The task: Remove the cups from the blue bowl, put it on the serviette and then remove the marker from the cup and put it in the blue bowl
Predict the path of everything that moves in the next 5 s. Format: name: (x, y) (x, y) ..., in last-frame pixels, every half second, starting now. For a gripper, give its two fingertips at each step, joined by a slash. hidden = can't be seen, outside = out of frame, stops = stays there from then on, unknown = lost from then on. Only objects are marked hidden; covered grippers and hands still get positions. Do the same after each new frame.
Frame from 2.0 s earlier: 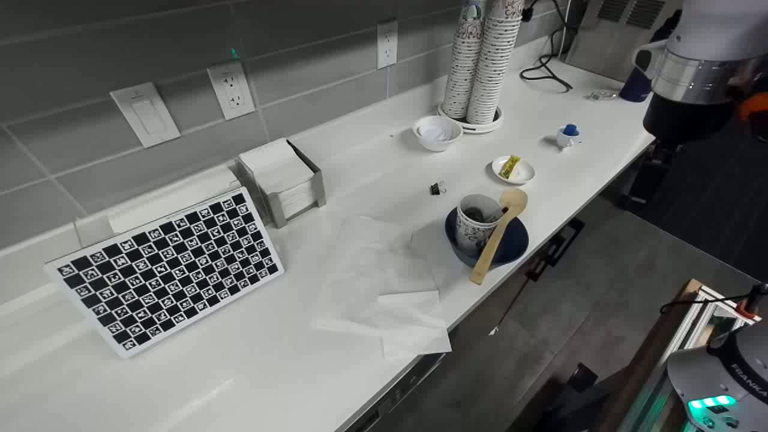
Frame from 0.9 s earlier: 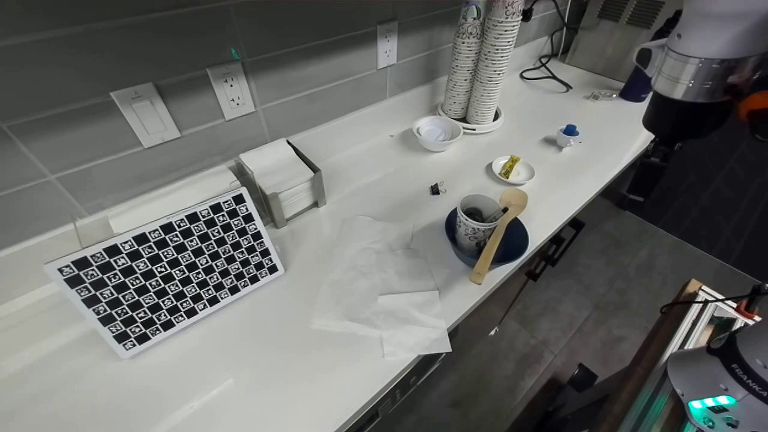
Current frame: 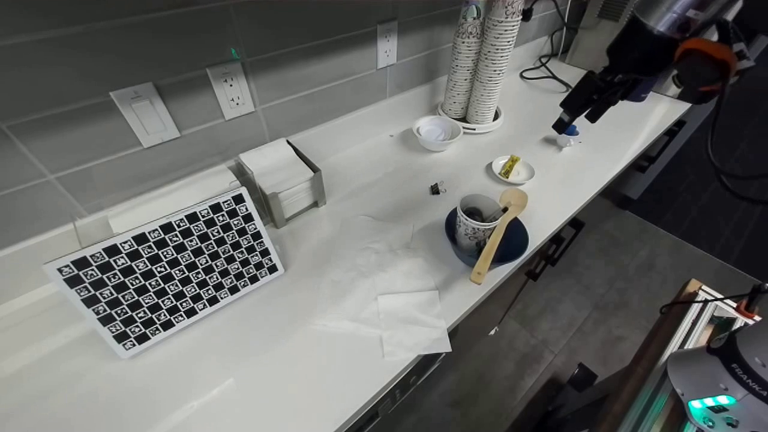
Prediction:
patterned paper cups: (478, 223) (478, 223) (478, 223) (478, 223) (478, 223) (478, 223) (475, 222) (471, 214) (472, 189) (450, 168) (420, 192)
grey marker with black cap: (487, 223) (487, 223) (487, 223) (487, 223) (487, 223) (487, 223) (485, 222) (481, 211) (483, 185) (462, 165) (430, 189)
gripper: (589, 119)/(558, 129) (556, 125)/(526, 136) (556, 125)/(526, 135) (538, 145)/(512, 161) (512, 174)/(489, 193) (497, 195)/(482, 208) (487, 202)/(483, 205) (482, 196)/(481, 197) (487, 169)/(486, 170) (473, 145)/(471, 145) (437, 166)/(435, 167)

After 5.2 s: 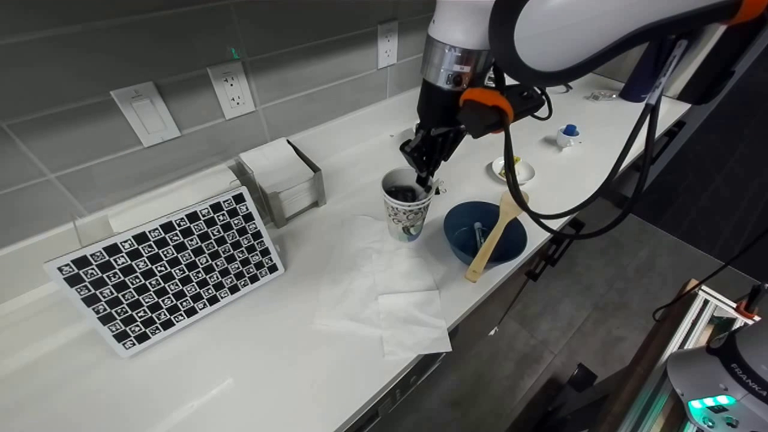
patterned paper cups: (407, 205) (395, 226) (383, 246) (380, 257) stops
grey marker with black cap: (416, 203) (403, 225) (389, 248) (386, 260) stops
gripper: (424, 182)/(422, 184) (403, 218)/(400, 219) (393, 233)/(391, 234) (399, 234)/(390, 241) (419, 191)/(393, 207) (449, 192)/(428, 214) (445, 205)/(428, 232) (430, 229)/(400, 254) (420, 239)/(395, 271) (414, 230)/(407, 272) (399, 228)/(401, 274)

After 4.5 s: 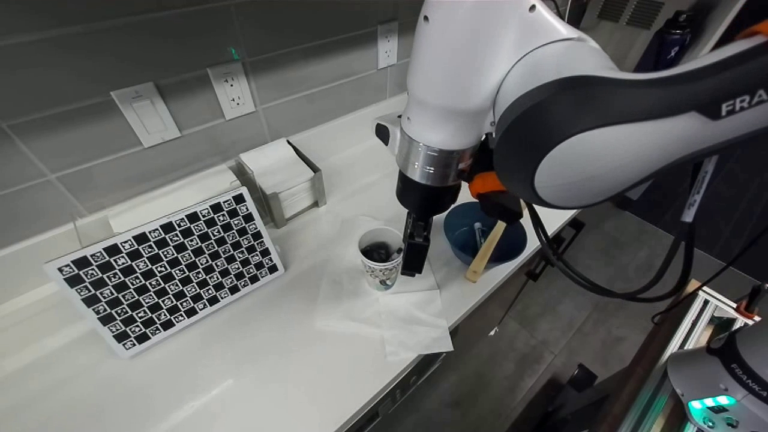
grey marker with black cap: (388, 262) (388, 262) (388, 262) (387, 261) (385, 261) (383, 255) (385, 238) (411, 188) (436, 202) (461, 220) (480, 233)
gripper: (413, 229)/(407, 271) (398, 229)/(400, 275) (393, 233)/(398, 279) (393, 242)/(398, 274) (391, 251)/(392, 259) (387, 244)/(388, 249) (395, 217)/(396, 222) (424, 161)/(425, 167) (488, 194)/(488, 199) (501, 199)/(500, 203) (492, 183)/(483, 200)

